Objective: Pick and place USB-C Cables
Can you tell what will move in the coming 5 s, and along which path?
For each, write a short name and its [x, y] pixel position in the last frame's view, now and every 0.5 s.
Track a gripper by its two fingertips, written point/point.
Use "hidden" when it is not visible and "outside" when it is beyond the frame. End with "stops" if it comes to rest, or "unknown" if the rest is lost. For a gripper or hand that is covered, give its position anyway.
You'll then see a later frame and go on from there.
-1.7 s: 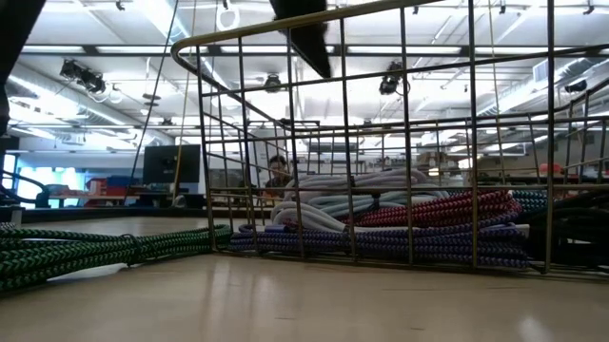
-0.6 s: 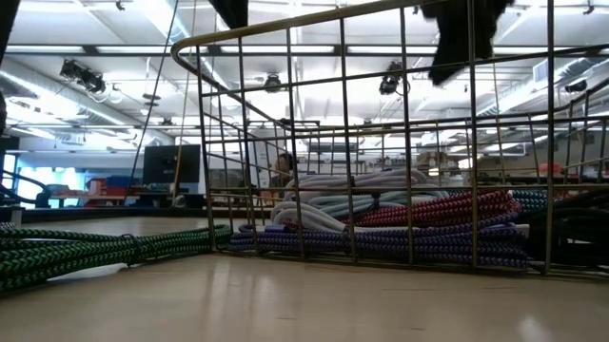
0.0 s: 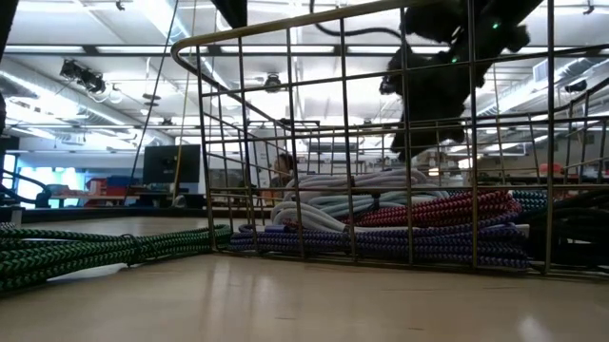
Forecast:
robot's right gripper: [393, 151]/[401, 159] [377, 183]/[385, 191] [370, 185]/[378, 193] [352, 163]/[359, 171] [366, 175]/[374, 182] [371, 177]/[380, 185] [376, 182]/[387, 191] [372, 180]/[383, 189] [346, 161]/[358, 173] [355, 196]/[367, 207] [356, 192]/[367, 203]

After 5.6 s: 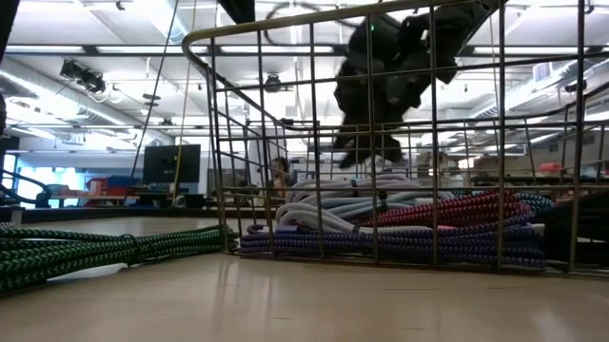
robot's right gripper: [332, 149]/[340, 165] [375, 180]/[384, 191] [375, 181]/[383, 192] [370, 186]/[379, 199] [369, 189]/[378, 200] [373, 195]/[373, 195] [363, 185]/[371, 196] [366, 187]/[375, 199] [368, 191]/[377, 201] [357, 212]/[367, 223] [358, 217]/[359, 217]

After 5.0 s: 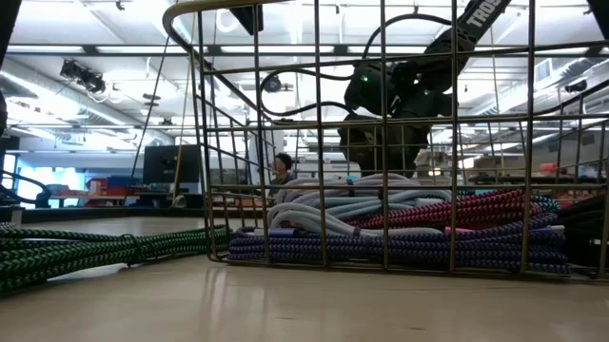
black cable bundle: hidden hidden [362, 108] [372, 80] [374, 45] [378, 32] [422, 85] [456, 141] [455, 172] [447, 185] [447, 186]
robot's right gripper: [358, 217]/[359, 217] [347, 159]/[347, 160] [393, 108]/[394, 109] [406, 74]/[406, 74] [414, 50]/[415, 51] [421, 5]/[421, 6] [477, 48]/[478, 49] [510, 114]/[511, 115] [518, 133]/[520, 134] [501, 109]/[515, 122] outside/[401, 7]

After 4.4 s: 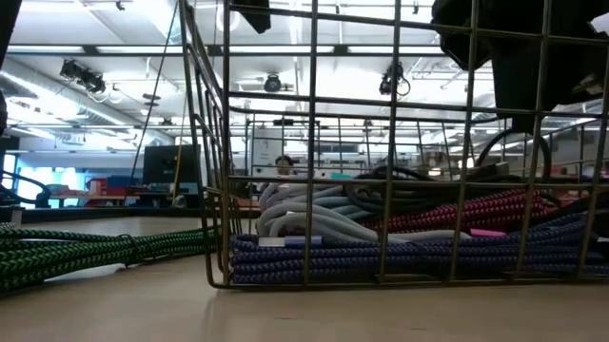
gold wire basket: [411, 143] [411, 143] [411, 143] [411, 143] [411, 143] [411, 143] [411, 143] [409, 142] [393, 143] [358, 152] [347, 155]
black cable bundle: [447, 184] [447, 185] [447, 186] [447, 186] [447, 186] [447, 186] [447, 186] [445, 186] [421, 188] [352, 194] [344, 195]
green braided cable bundle: [107, 254] [107, 254] [107, 254] [107, 254] [107, 254] [107, 254] [107, 254] [107, 254] [102, 254] [84, 256] [84, 256]
robot's left gripper: [263, 34]/[268, 30] [265, 33]/[271, 29] [282, 46]/[289, 41] [295, 86]/[308, 79] [325, 92]/[344, 79] [335, 89]/[337, 88] [333, 83]/[333, 83] [332, 97]/[332, 97] [312, 145]/[312, 145] [332, 153]/[332, 153] [339, 120]/[339, 120]
robot's right gripper: [505, 117]/[519, 128] [407, 14]/[414, 28] outside outside outside outside outside outside outside outside outside

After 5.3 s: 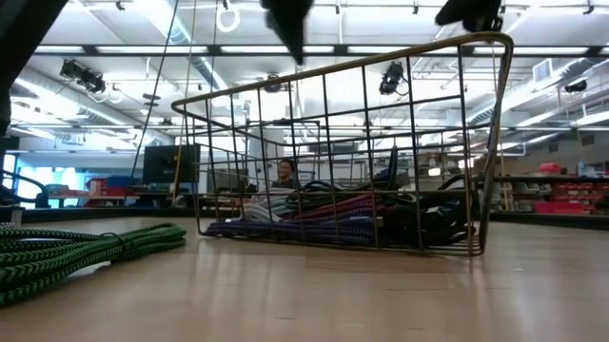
gold wire basket: [345, 156] [345, 156] [350, 156] [373, 158] [395, 161] [404, 161] stops
black cable bundle: [344, 196] [344, 196] [348, 195] [366, 194] [383, 193] [390, 193] stops
robot's left gripper: [303, 67]/[303, 67] [283, 53]/[283, 53] [284, 53]/[284, 53] [285, 53]/[285, 53] [286, 53]/[286, 53] [284, 53]/[284, 53] [282, 34]/[282, 34] outside outside outside outside
robot's right gripper: [439, 21]/[439, 22] [423, 64]/[423, 64] [431, 136]/[431, 136] [442, 168]/[442, 168] [427, 172]/[427, 172] [372, 69]/[372, 69] outside outside outside outside outside

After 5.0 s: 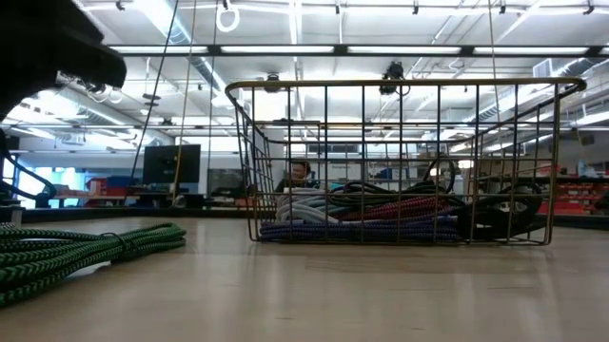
black-and-white braided cable bundle: [6, 226] [2, 226] hidden hidden hidden hidden hidden [98, 127] [233, 49] [310, 58] [346, 95]
robot's left gripper: outside outside outside outside outside outside outside [66, 118]/[71, 118] [235, 44]/[237, 44] [319, 56]/[321, 55] [367, 100]/[368, 99]

